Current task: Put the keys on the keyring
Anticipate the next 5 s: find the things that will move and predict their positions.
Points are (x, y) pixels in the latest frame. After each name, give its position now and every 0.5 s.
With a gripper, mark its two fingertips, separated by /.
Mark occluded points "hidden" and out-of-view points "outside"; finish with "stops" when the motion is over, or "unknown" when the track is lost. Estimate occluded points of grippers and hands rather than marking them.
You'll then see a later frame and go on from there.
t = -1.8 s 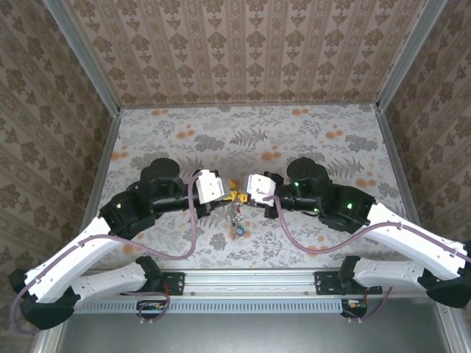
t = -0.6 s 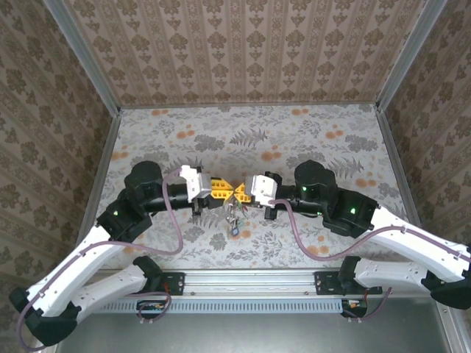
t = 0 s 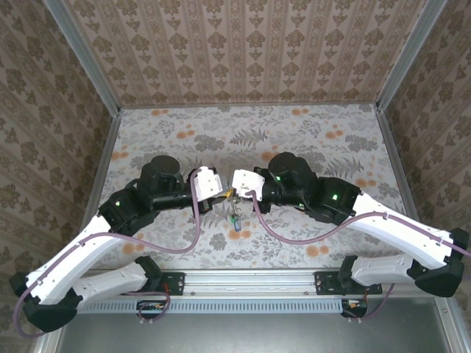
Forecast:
large flat metal keyring: (234, 212) (224, 215) (228, 213) (235, 212) (235, 220) stops
key with blue tag: (238, 225) (229, 221) (234, 224) (241, 213) (237, 231) (236, 231) (232, 223) (231, 222) (231, 224) (230, 225) (234, 224)
key with red tag: (237, 206) (227, 207) (233, 205) (237, 205) (234, 210) stops
robot's left gripper: (231, 190)/(231, 190) (227, 193)/(227, 193) (231, 188)/(231, 188) (233, 191)/(233, 191) (231, 199)/(231, 199) (232, 199)/(232, 199) (234, 188)/(235, 192) (234, 194)/(235, 200) (234, 196)/(234, 197) (232, 200)/(232, 200) (235, 201)/(235, 201)
robot's right gripper: (234, 190)/(234, 189) (230, 197)/(230, 194) (233, 189)/(233, 189) (235, 191)/(235, 190) (234, 201)/(234, 198) (235, 199)/(235, 199) (235, 197)/(235, 197) (236, 197)/(236, 197) (237, 197)/(237, 196) (234, 202)/(235, 196) (238, 201)/(238, 200)

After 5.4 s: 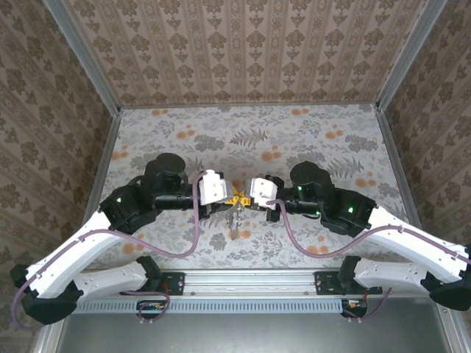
key with blue tag: (237, 223) (242, 223) (218, 233) (229, 242) (236, 228) (235, 224) (234, 225) (233, 227) (232, 231) (231, 235) (229, 231)
key with green tag: (238, 220) (241, 221) (221, 229) (228, 239) (242, 219) (242, 215) (237, 217) (233, 219) (232, 218) (231, 218) (230, 222)
key with red tag: (239, 210) (241, 211) (238, 225) (243, 225) (239, 216) (237, 214) (235, 213) (234, 213) (234, 220) (234, 227) (233, 227)
robot's left gripper: (238, 196)/(239, 199) (238, 199)/(238, 199) (234, 202)/(234, 202) (234, 202)/(234, 202) (236, 197)/(237, 203) (238, 201)/(238, 201) (239, 201)/(239, 201) (231, 201)/(231, 201) stops
robot's right gripper: (239, 198)/(239, 197) (240, 199)/(240, 197) (235, 206)/(235, 200) (238, 203)/(238, 202) (239, 202)/(239, 201) (240, 202)/(240, 201) (241, 201)/(241, 201) (242, 204)/(243, 192) (240, 208)/(241, 196) (236, 208)/(237, 201) (235, 204)/(235, 203)

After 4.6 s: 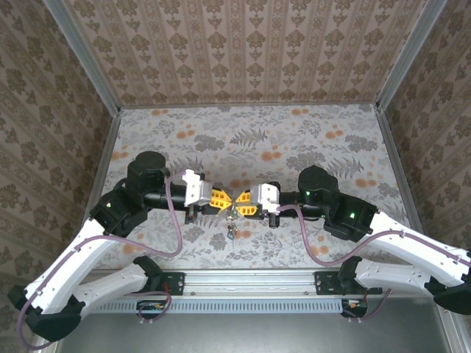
large flat metal keyring: (233, 224) (232, 223) (233, 219) (227, 223) (228, 225) (229, 228) (231, 224) (237, 195) (244, 188) (251, 190) (256, 190)
key with blue tag: (230, 235) (228, 229) (228, 227) (222, 233) (225, 236) (229, 238) (228, 237) (245, 204) (244, 201) (237, 207) (232, 211)
key with green tag: (230, 218) (230, 223) (230, 223) (224, 229) (227, 231) (230, 233) (230, 229) (244, 200) (242, 195) (234, 198) (228, 200)
key with red tag: (234, 229) (233, 227) (235, 223) (235, 221) (233, 221) (232, 221) (234, 214) (241, 188) (243, 181) stops
robot's left gripper: (230, 203)/(230, 203) (229, 203)/(229, 203) (228, 202)/(228, 202) (228, 202)/(228, 202) (227, 202)/(227, 202) (228, 207)/(228, 207) (232, 202)/(232, 202) (233, 175)/(233, 175) (246, 167)/(246, 167) (265, 162)/(265, 162) (264, 165)/(269, 170)
robot's right gripper: (236, 207)/(237, 201) (234, 203)/(234, 202) (232, 201)/(232, 201) (230, 200)/(230, 200) (232, 201)/(232, 197) (245, 210)/(248, 193) (248, 199)/(259, 174) (259, 183)/(280, 159) (287, 159)/(314, 148) (294, 159)/(321, 152) (298, 160)/(325, 155)

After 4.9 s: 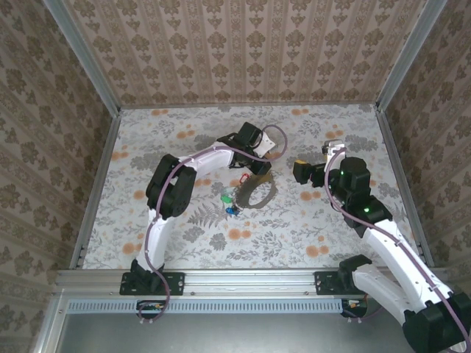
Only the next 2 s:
robot's left gripper: (265, 167)/(268, 169) (229, 149)/(249, 165) (153, 160)/(181, 165) (134, 168)/(161, 166) (133, 168)/(159, 165)
robot's right gripper: (298, 160)/(324, 155) (305, 162)/(332, 159) (316, 163)/(344, 163) (315, 165)/(341, 165) (319, 161)/(345, 163)

